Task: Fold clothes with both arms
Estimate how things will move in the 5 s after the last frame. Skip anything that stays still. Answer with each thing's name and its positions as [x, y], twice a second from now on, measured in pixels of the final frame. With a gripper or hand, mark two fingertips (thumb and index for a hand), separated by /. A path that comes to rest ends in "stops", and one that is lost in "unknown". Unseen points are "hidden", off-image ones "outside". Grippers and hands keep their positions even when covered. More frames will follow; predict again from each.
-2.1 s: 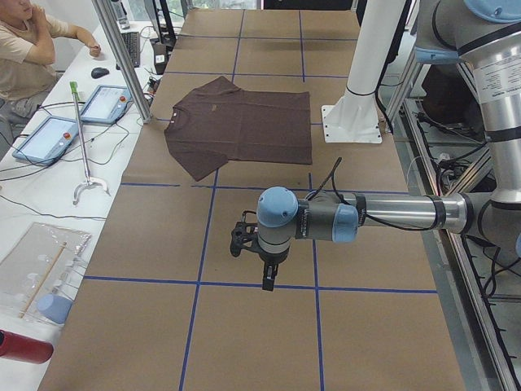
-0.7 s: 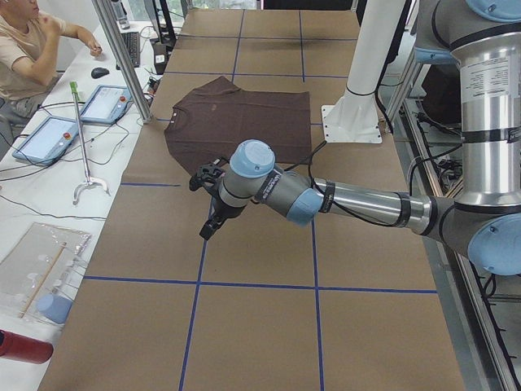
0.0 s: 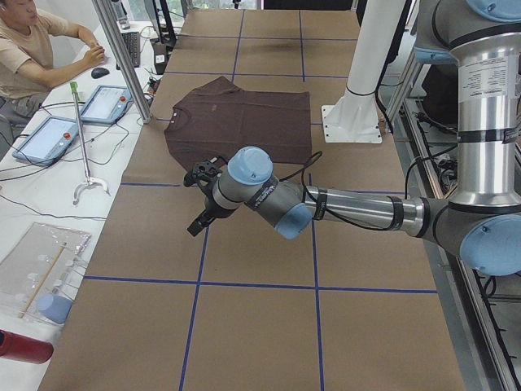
hand on the left: [95, 51]/[103, 49] [94, 51]/[102, 49] [92, 51]/[101, 49] [80, 53]/[88, 51] [58, 57]/[65, 55] [37, 60]/[44, 59] [36, 60]/[42, 58] stops
hand on the right: [92, 49]/[99, 55] [91, 49]/[99, 55] [91, 48]/[98, 55] [72, 44]/[77, 47] [37, 36]/[39, 34] [4, 29]/[3, 21] [9, 26]/[16, 21] [19, 38]/[23, 37] [29, 50]/[30, 53] [37, 59]/[35, 66] [36, 59]/[34, 66]
robot's left gripper: [194, 232]/[215, 212] [193, 228]/[213, 207] [196, 226]/[215, 205] [196, 225]/[215, 204] [195, 224]/[214, 203] [194, 224]/[214, 203] [194, 224]/[214, 203] [194, 224]/[214, 203] [194, 224]/[214, 203] [195, 224]/[214, 203] [192, 218]/[213, 198]
robot's right gripper: [237, 9]/[235, 3] [215, 37]/[216, 32] [213, 64]/[215, 58] [214, 76]/[216, 70] [218, 80]/[219, 74] [219, 81]/[221, 75] [219, 81]/[221, 76] [217, 78]/[217, 78] [212, 84]/[212, 84] [210, 93]/[210, 93] [207, 94]/[209, 90]

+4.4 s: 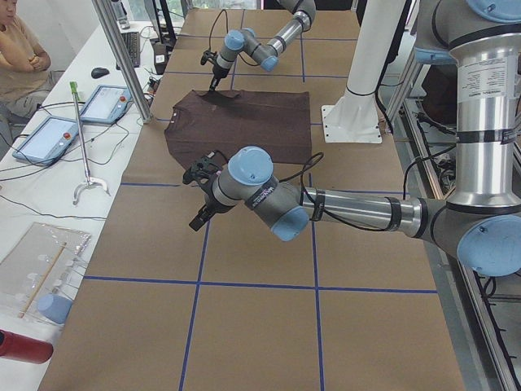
hand on the left: [35, 58]/[42, 57] [33, 58]/[40, 57] [32, 58]/[38, 57] [30, 58]/[37, 57] [32, 59]/[39, 58] [34, 60]/[41, 59] [37, 62]/[43, 59] [37, 64]/[43, 62] [35, 61]/[42, 60] [33, 58]/[41, 56] [24, 42]/[30, 39]
robot's left gripper: [195, 224]/[214, 203] [194, 221]/[214, 201] [176, 206]/[194, 185] [171, 163]/[188, 146] [177, 163]/[185, 147] [190, 174]/[193, 163] [191, 180]/[193, 170] [193, 180]/[195, 171] [195, 182]/[198, 172] [197, 178]/[197, 175] [195, 164]/[195, 163]
robot's right gripper: [210, 92]/[210, 92] [208, 96]/[209, 93] [205, 69]/[208, 61] [213, 30]/[212, 23] [225, 13]/[222, 7] stops

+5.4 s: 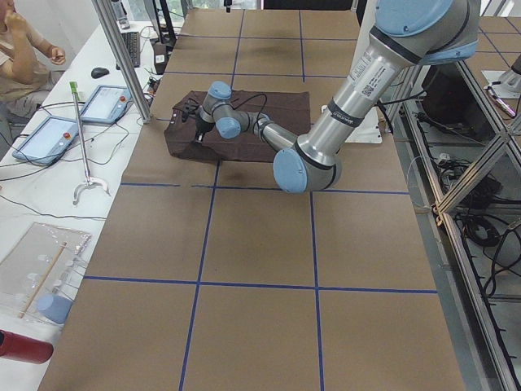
hand on the left: [11, 16]/[12, 11] [41, 30]/[45, 26] [72, 43]/[78, 41] [87, 50]/[95, 49] [89, 51]/[96, 49] stops
hand on the right: [51, 57]/[57, 62] [66, 54]/[71, 61] [82, 52]/[86, 59] [89, 50]/[93, 58] [90, 50]/[94, 58] [90, 50]/[94, 58] [90, 50]/[94, 58] [90, 50]/[94, 58] [90, 51]/[95, 59] stops
robot's left gripper: [195, 145]/[195, 144] [198, 137]/[198, 136] [201, 133]/[204, 122] [218, 129]/[223, 114] [251, 130]/[255, 113] [285, 147]/[285, 130] [304, 160]/[301, 146] [305, 164]/[303, 152] [307, 166]/[305, 155] [306, 161]/[306, 159] [306, 158]/[306, 157]
robot's right gripper: [228, 13]/[226, 7] [228, 13]/[226, 7] [228, 14]/[226, 8] [239, 33]/[239, 27] [270, 61]/[272, 55] [294, 80]/[296, 73] [299, 82]/[300, 76] [298, 82]/[300, 76] [298, 82]/[300, 76] [298, 82]/[300, 76] [301, 86]/[304, 81]

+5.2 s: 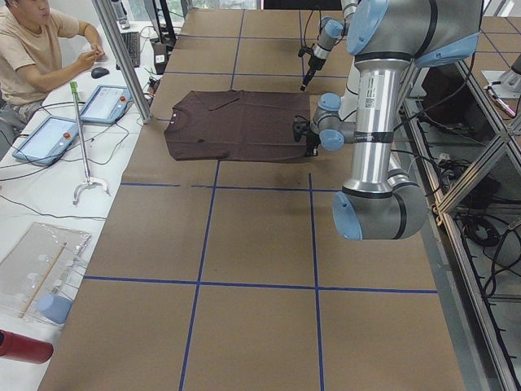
robot's left gripper: [306, 156]/[306, 156] [307, 155]/[307, 155] [307, 155]/[307, 155] [307, 156]/[307, 155] [308, 155]/[308, 155] [308, 155]/[308, 155] [309, 152]/[308, 151] [322, 119]/[322, 118] [321, 98]/[321, 97] [284, 101]/[284, 101] [255, 108]/[255, 107]
robot's right gripper: [301, 91]/[304, 86] [303, 94]/[305, 90] [304, 95]/[306, 91] [305, 95]/[306, 92] [305, 95]/[307, 91] [306, 94]/[307, 93] [305, 93]/[305, 92] [311, 67]/[311, 67] [307, 51]/[307, 51] [277, 46]/[277, 46] [248, 54]/[248, 53]

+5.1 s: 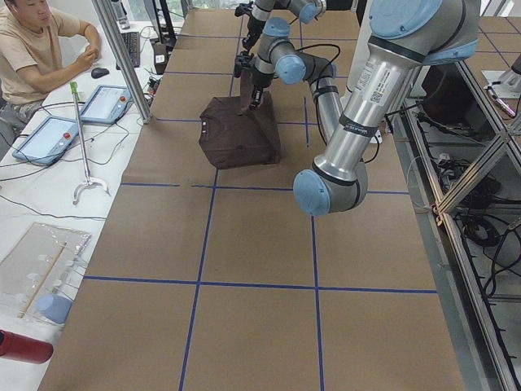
dark brown T-shirt: [242, 128] [240, 129] [238, 130] [237, 131] [237, 131] [237, 131] [235, 133] [232, 135] [226, 137] [212, 142] [204, 145]
robot's left gripper: [250, 110]/[250, 109] [224, 130]/[225, 130] [210, 150]/[211, 149] [210, 157]/[212, 151] [240, 161]/[243, 146] [266, 165]/[265, 157] [270, 165]/[270, 159] [269, 162]/[269, 162] [232, 175]/[232, 175] [174, 176]/[174, 176] [155, 174]/[157, 172]
robot's right gripper: [244, 56]/[244, 56] [226, 74]/[226, 74] [214, 83]/[214, 83] [213, 85]/[216, 83] [217, 82]/[223, 74] [219, 80]/[224, 72] stops

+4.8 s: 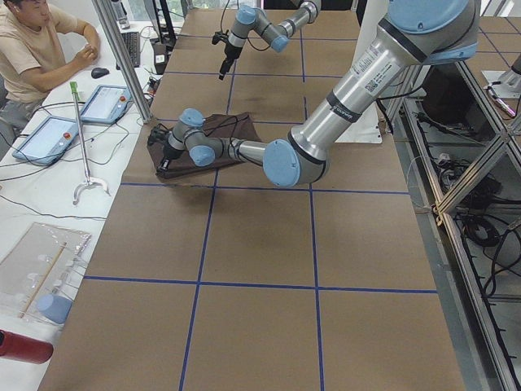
dark brown T-shirt: [204, 144] [204, 146] [204, 148] [204, 148] [204, 148] [204, 148] [205, 146] [215, 138] [234, 126] [244, 121] [245, 121]
robot's left gripper: [160, 172]/[160, 172] [152, 174]/[158, 166] [153, 173]/[163, 159] [154, 173]/[164, 158] [156, 173]/[166, 158] [156, 173]/[166, 159] [156, 173]/[166, 159] [157, 172]/[167, 158] stops
robot's right gripper: [220, 80]/[226, 72] [218, 88]/[225, 81] [213, 106]/[219, 100] [213, 114]/[218, 107] [218, 118]/[222, 111] [222, 120]/[225, 114] [223, 117]/[223, 117] [236, 108]/[236, 107] [264, 103]/[264, 102] [269, 101]/[270, 98] [282, 103]/[280, 92]

